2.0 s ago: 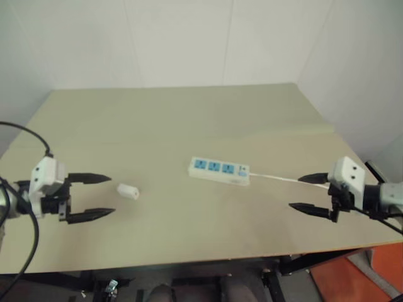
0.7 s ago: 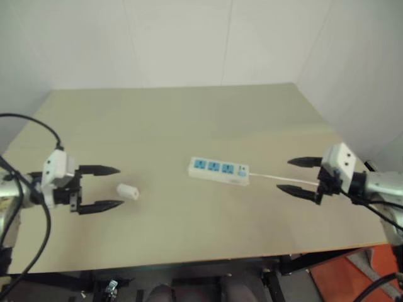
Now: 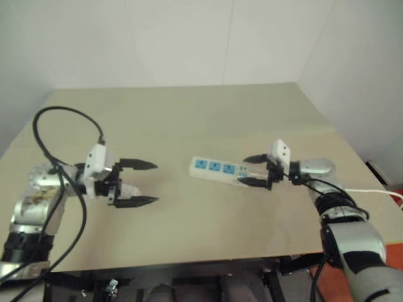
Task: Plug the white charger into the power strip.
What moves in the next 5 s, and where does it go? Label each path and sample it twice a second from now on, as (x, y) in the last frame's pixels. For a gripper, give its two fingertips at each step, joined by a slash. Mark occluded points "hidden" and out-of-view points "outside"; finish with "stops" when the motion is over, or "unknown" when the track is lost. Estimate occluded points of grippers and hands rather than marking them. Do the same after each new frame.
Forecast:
white power strip with blue sockets: (219, 171) (218, 170) (217, 172) (217, 179) (217, 186) (217, 186) (216, 186) (215, 187) (215, 185) (210, 191) (196, 211)
left gripper: (158, 167)/(159, 199) (162, 168)/(162, 200) (165, 169)/(165, 201) (170, 170)/(169, 202) (173, 172)/(172, 204) (173, 170)/(172, 202) (173, 168)/(173, 200) (174, 167)/(174, 199) (174, 168)/(174, 200) (168, 166)/(169, 198) (157, 152)/(153, 181)
right gripper: (242, 160)/(237, 179) (240, 164)/(233, 182) (238, 169)/(231, 186) (238, 177)/(229, 196) (237, 184)/(227, 203) (238, 184)/(227, 203) (238, 184)/(227, 202) (238, 185)/(226, 203) (238, 185)/(227, 202) (234, 188)/(224, 208) (220, 198)/(217, 223)

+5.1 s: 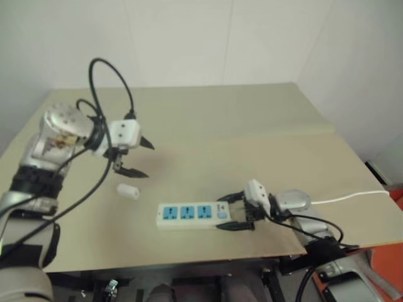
white charger: (128, 191) (125, 192) (123, 194) (123, 194) (125, 193) (127, 191) (155, 194) (184, 196) (199, 199) (194, 202) (192, 203)
white power strip with blue sockets: (193, 216) (189, 214) (185, 213) (185, 213) (185, 213) (185, 213) (184, 211) (183, 209) stops
left gripper: (155, 149)/(149, 177) (143, 167)/(133, 191) (135, 178)/(124, 200) (131, 186)/(119, 208) (131, 187)/(125, 203) (133, 187)/(130, 199) (162, 187)/(160, 199) (190, 187)/(190, 199) (205, 189)/(206, 201) (200, 192)/(200, 203) (198, 193)/(199, 204)
right gripper: (217, 200)/(215, 226) (211, 200)/(210, 226) (208, 199)/(206, 225) (208, 199)/(206, 225) (208, 199)/(206, 225) (208, 199)/(206, 225) (207, 198)/(204, 223) (206, 197)/(203, 222) stops

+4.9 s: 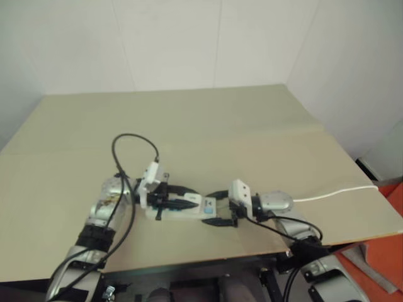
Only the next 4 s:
left gripper: (198, 193)/(199, 204) (197, 191)/(198, 202) (196, 193)/(197, 204) (195, 197)/(197, 209) (195, 199)/(196, 211) (179, 183)/(181, 201) (164, 167)/(165, 191) (150, 156)/(151, 184) (145, 165)/(146, 193)
right gripper: (205, 196)/(201, 221) (205, 197)/(201, 221) (204, 197)/(200, 222) (204, 199)/(200, 223) (204, 200)/(200, 224) (203, 200)/(199, 224) (202, 199)/(198, 224) (211, 197)/(208, 227) (248, 191)/(247, 223)

